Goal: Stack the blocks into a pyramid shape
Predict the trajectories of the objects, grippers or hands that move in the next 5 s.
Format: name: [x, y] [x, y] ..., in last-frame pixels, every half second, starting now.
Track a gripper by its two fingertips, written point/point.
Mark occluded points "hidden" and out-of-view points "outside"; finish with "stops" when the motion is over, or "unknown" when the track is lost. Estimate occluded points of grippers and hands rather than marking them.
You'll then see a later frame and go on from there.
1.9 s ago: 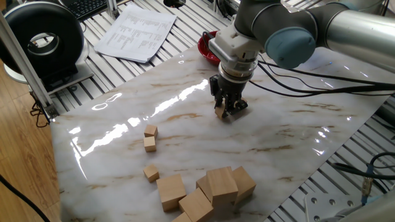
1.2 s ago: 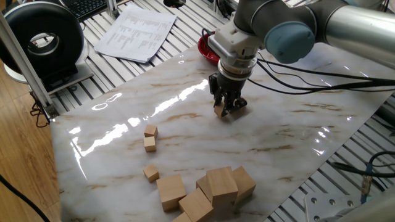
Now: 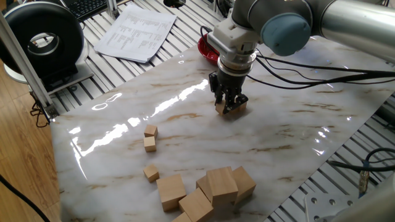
gripper: [223, 111]/[220, 108] [223, 111]/[220, 109] [223, 112]/[220, 109] [223, 113]/[221, 111] [225, 114]/[223, 112] [226, 115]/[223, 113] [227, 116]/[224, 113] [227, 115]/[224, 112] [226, 115]/[224, 113] [228, 116]/[222, 112] [229, 117]/[221, 110]

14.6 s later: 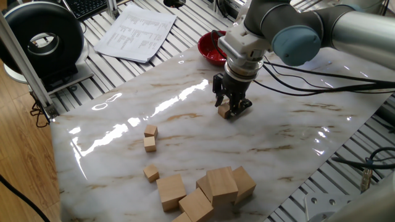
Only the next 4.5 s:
gripper: [228, 118]/[218, 107] [230, 118]/[218, 105] [235, 117]/[220, 102] [239, 110]/[225, 94] [218, 101]/[211, 87] [195, 106]/[191, 91] [175, 116]/[173, 100] [165, 122]/[165, 107] [168, 126]/[166, 110] [163, 125]/[159, 110]

